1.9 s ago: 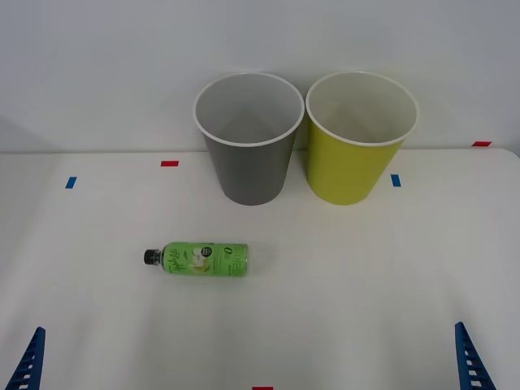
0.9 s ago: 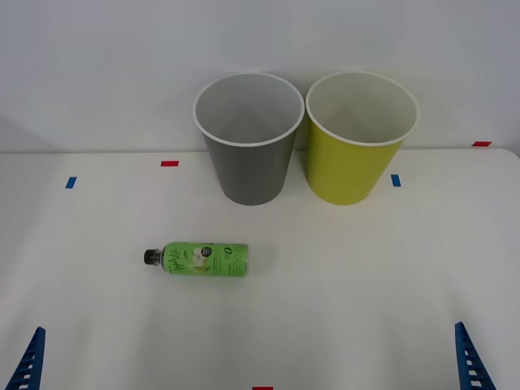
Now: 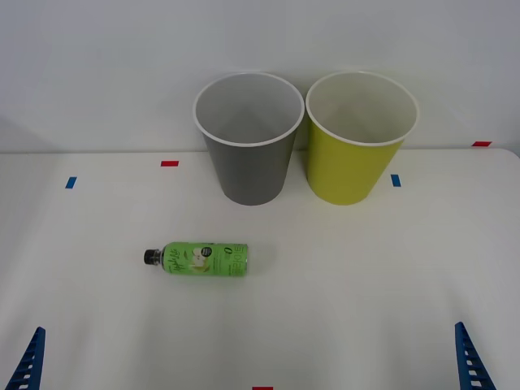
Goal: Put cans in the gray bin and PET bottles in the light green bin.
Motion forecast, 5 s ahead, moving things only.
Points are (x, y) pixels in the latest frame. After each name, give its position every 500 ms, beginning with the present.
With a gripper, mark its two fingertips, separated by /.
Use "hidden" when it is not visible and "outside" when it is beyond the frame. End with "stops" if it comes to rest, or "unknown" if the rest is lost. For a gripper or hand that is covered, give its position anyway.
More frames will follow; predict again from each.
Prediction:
robot's left gripper: (37, 332)/outside (37, 332)/outside (46, 339)/outside (74, 337)/(9, 325) (116, 321)/(62, 292) (138, 322)/(89, 287) (139, 321)/(90, 285) (149, 318)/(104, 278) (158, 307)/(119, 263) (175, 297)/(147, 247) (176, 290)/(159, 236)

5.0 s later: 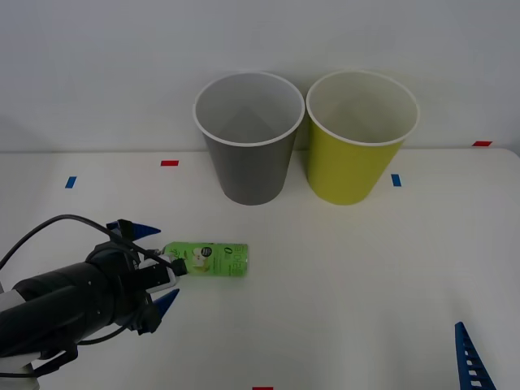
green-labeled PET bottle: (199, 259) (199, 259) (199, 259) (199, 259) (199, 259) (199, 259) (199, 259) (199, 259) (199, 259) (204, 255) (214, 245)
robot's left gripper: (176, 290)/(159, 236) (186, 289)/(182, 231) (198, 283)/(203, 227) (217, 287)/(224, 233) (220, 283)/(229, 232) (222, 288)/(234, 239) (216, 284)/(225, 237) (222, 290)/(231, 244) (226, 278)/(230, 256) (232, 271)/(234, 262) (248, 250)/(247, 241)

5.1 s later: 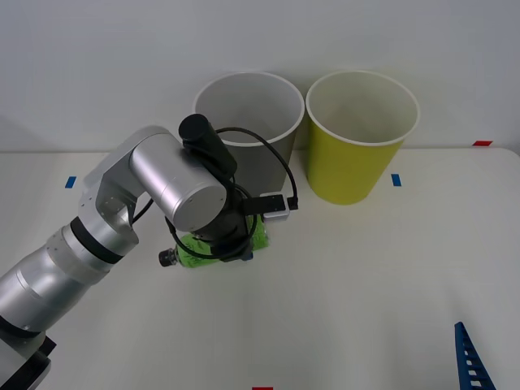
green-labeled PET bottle: (216, 244) (223, 222) (228, 196) (263, 162) (275, 98) (265, 49) (240, 27) (240, 11) (276, 6) (312, 1) (348, 0)
robot's left gripper: (249, 246)/(248, 237) (257, 216)/(253, 206) (262, 186)/(258, 175) (298, 148)/(291, 136) (314, 90)/(304, 78) (297, 13)/(283, 3) outside outside outside outside outside

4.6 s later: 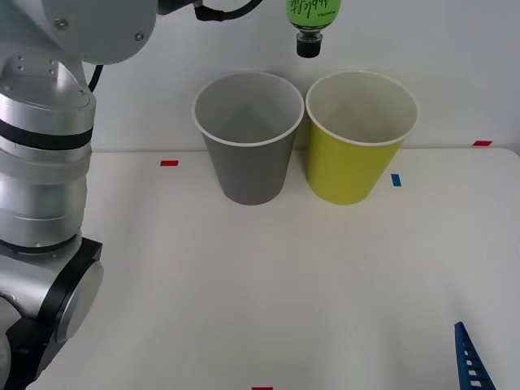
green-labeled PET bottle: (319, 0) (355, 0) (388, 0) (404, 3) (420, 5) (395, 55) (370, 105) (350, 145) stops
robot's left gripper: outside outside outside outside outside outside outside outside outside outside (260, 57)/(195, 26)

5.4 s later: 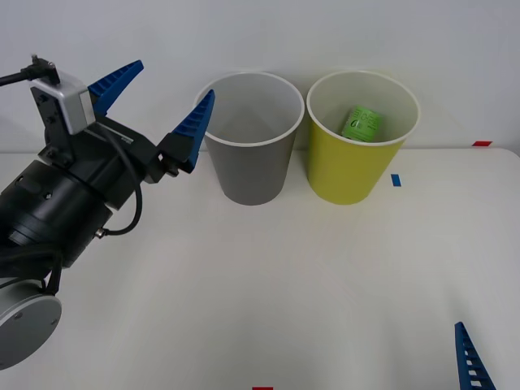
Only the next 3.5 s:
robot's left gripper: (205, 98)/(139, 71) (139, 148)/(71, 127) (93, 204)/(20, 190) (78, 266)/(4, 258) (78, 326)/(0, 319) (71, 361)/outside stops

